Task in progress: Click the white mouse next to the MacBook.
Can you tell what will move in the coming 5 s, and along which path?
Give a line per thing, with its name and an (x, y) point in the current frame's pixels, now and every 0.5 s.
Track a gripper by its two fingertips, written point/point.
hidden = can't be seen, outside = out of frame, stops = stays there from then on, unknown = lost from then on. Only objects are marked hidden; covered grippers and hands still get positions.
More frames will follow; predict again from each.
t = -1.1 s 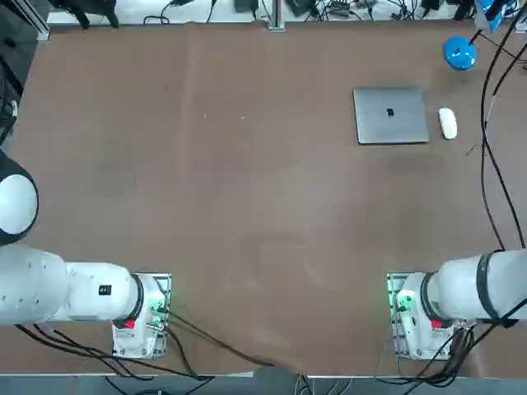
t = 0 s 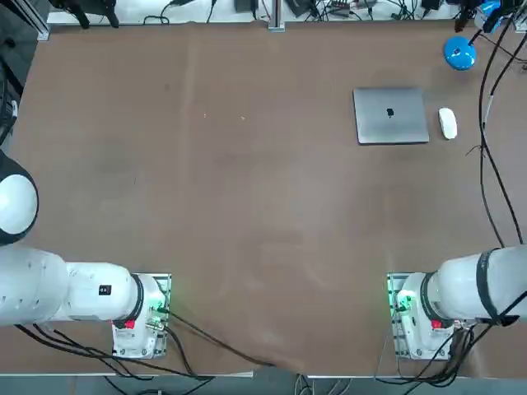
right gripper: (457, 31)/(486, 32) (462, 51)/(476, 53) (462, 72)/(469, 74) (455, 93)/(462, 94) (448, 109)/(454, 110) (444, 118)/(450, 119) (442, 125)/(448, 125) (443, 124)/(449, 125) (445, 117)/(452, 118) (448, 110)/(455, 112) (457, 77)/(473, 77)

